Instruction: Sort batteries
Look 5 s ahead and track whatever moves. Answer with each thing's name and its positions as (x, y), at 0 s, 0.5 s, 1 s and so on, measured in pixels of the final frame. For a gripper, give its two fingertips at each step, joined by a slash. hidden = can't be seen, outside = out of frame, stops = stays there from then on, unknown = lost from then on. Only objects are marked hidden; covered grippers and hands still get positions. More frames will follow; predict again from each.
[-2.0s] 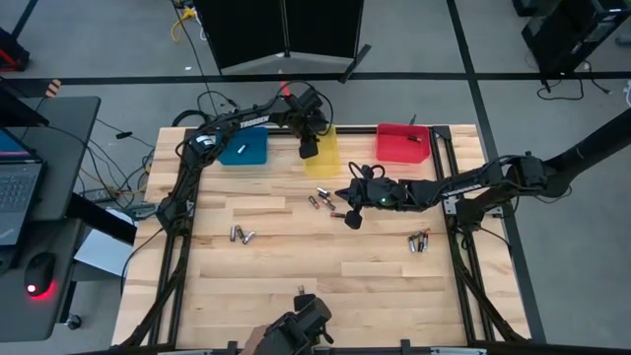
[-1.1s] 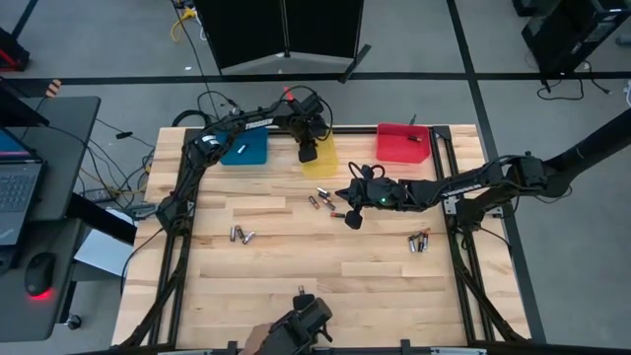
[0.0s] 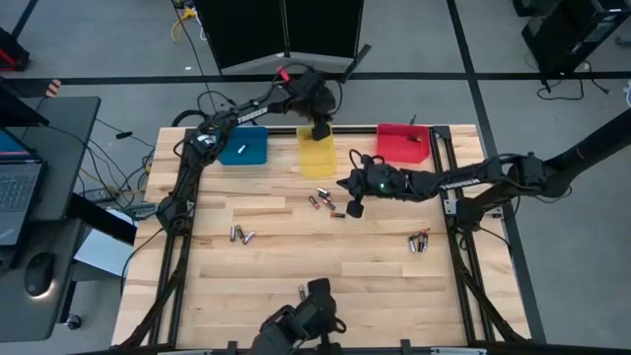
robot's left gripper: (332, 119)/(332, 120) (353, 115)/(353, 116) (362, 120)/(362, 120) (353, 119)/(353, 119) (306, 148)/(306, 148) (290, 168)/(290, 169) stops
robot's right gripper: (337, 184)/(337, 184) (340, 187)/(340, 187) (346, 194)/(346, 193) (345, 192)/(345, 191) (349, 193)/(349, 192) (354, 194)/(354, 193) (374, 203)/(375, 202) (380, 222)/(384, 217) (378, 206)/(382, 200) (381, 213)/(382, 212) (395, 238)/(396, 228)

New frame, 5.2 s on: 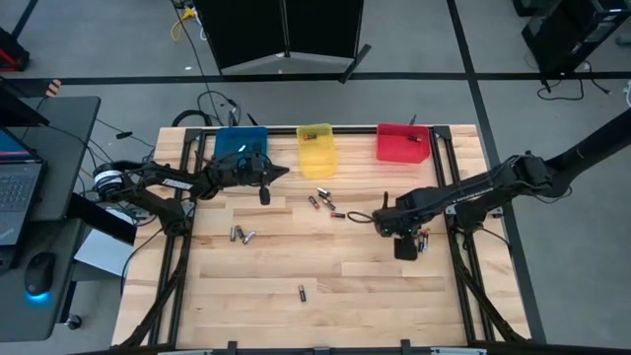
robot's left gripper: (290, 169)/(290, 170) (290, 170)/(290, 171) (290, 170)/(290, 171) (289, 171)/(290, 172) (289, 171)/(290, 172) (289, 171)/(290, 172) (290, 174)/(290, 175) (293, 182)/(293, 183) (312, 183)/(312, 187) (330, 182)/(328, 189) (340, 188)/(337, 195)
robot's right gripper: (400, 246)/(400, 231) (412, 253)/(410, 233) (413, 256)/(410, 235) (413, 256)/(408, 235) (413, 255)/(409, 238) (410, 252)/(407, 238) (389, 244)/(387, 230) (349, 211)/(350, 196) (333, 198)/(336, 183) stops

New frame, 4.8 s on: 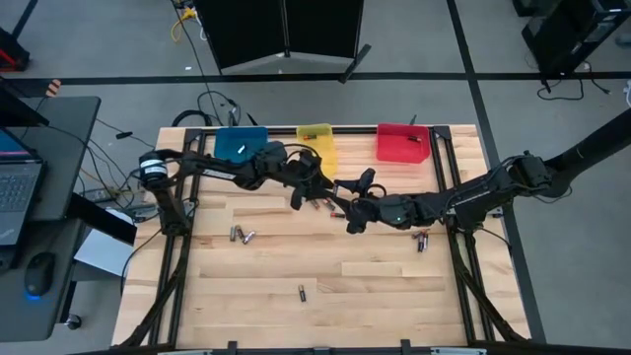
silver-blue battery: (335, 189) (335, 189) (336, 183) (315, 159) (276, 141) hidden hidden hidden hidden (246, 140) (246, 140)
robot's left gripper: (338, 188)/(335, 195) (340, 188)/(338, 193) (339, 184)/(338, 187) (319, 161)/(319, 164) (266, 141)/(267, 143) (248, 139)/(250, 140) (247, 144)/(249, 146) (246, 146)/(248, 147) (245, 144)/(250, 148) (256, 118)/(259, 121) (281, 136)/(281, 136)
robot's right gripper: (332, 196)/(335, 182) (332, 197)/(335, 182) (332, 190)/(339, 172) (338, 175)/(343, 165) (341, 166)/(342, 165) (341, 166)/(341, 166) (342, 168)/(342, 167) (342, 168)/(342, 167) (342, 168)/(342, 167) (342, 168)/(342, 167) (339, 178)/(339, 178)

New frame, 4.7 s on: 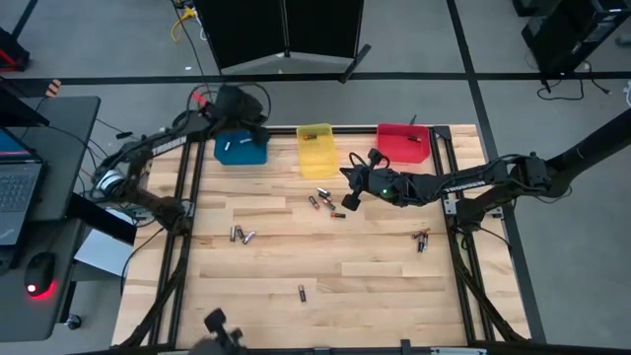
orange and black battery: (337, 215) (337, 215) (337, 215) (337, 215) (336, 215) (327, 189) (317, 154) hidden hidden hidden hidden
robot's left gripper: (266, 118)/(267, 119) (287, 150)/(287, 150) (290, 165)/(290, 166) stops
robot's right gripper: (340, 170)/(341, 169) (339, 182)/(339, 181) (342, 211)/(342, 207) (340, 224)/(342, 214) (337, 220)/(338, 215) (331, 197)/(332, 193) (317, 154)/(318, 150) (318, 152)/(318, 149) (318, 155)/(320, 152) (318, 154)/(319, 148) (313, 145)/(315, 139)

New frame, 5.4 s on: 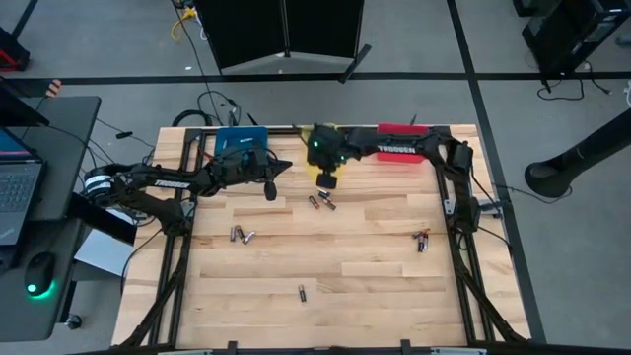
robot's left gripper: (292, 163)/(293, 164) (292, 163)/(293, 163) (292, 163)/(293, 163) (292, 162)/(293, 163) (293, 162)/(293, 163) (292, 162)/(293, 163) (292, 163)/(293, 164) (293, 163)/(293, 164) (293, 163)/(293, 164) (293, 163)/(293, 164) (296, 176)/(296, 177)
robot's right gripper: (320, 167)/(320, 167) (340, 200)/(340, 200) (334, 216)/(335, 213) (331, 211)/(336, 203) (333, 209)/(336, 204) (333, 209)/(335, 206) (333, 210)/(334, 207) (384, 155)/(387, 154) (394, 150)/(396, 149) (393, 149)/(398, 148) (393, 145)/(396, 144)

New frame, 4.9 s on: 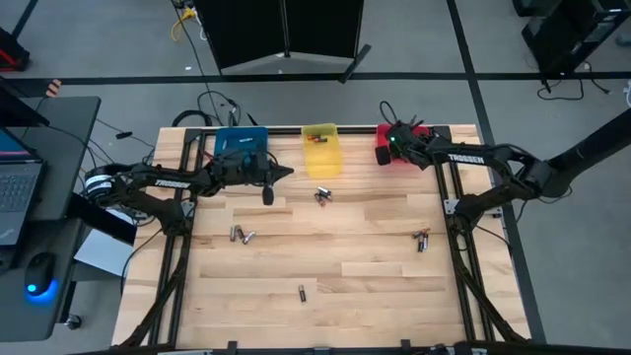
black and silver battery: (302, 293) (302, 293) (302, 293) hidden hidden hidden hidden hidden (347, 258) (352, 235) (358, 228)
robot's left gripper: (294, 170)/(294, 171) (299, 209)/(299, 210) (295, 247)/(295, 247) (303, 283)/(302, 284) (311, 295)/(305, 301) (306, 286)/(300, 293) (300, 288)/(298, 290) (323, 292)/(322, 295) (345, 261)/(344, 263) (348, 229)/(348, 232) (361, 230)/(360, 232)
robot's right gripper: (393, 148)/(399, 146) (372, 160)/(372, 160) (362, 182)/(363, 182) (360, 195)/(360, 195) (361, 209)/(362, 208) (364, 216)/(364, 216) (364, 218)/(365, 218) (362, 232)/(362, 232) (357, 234)/(357, 232) (359, 232)/(358, 222) (360, 230)/(358, 221)

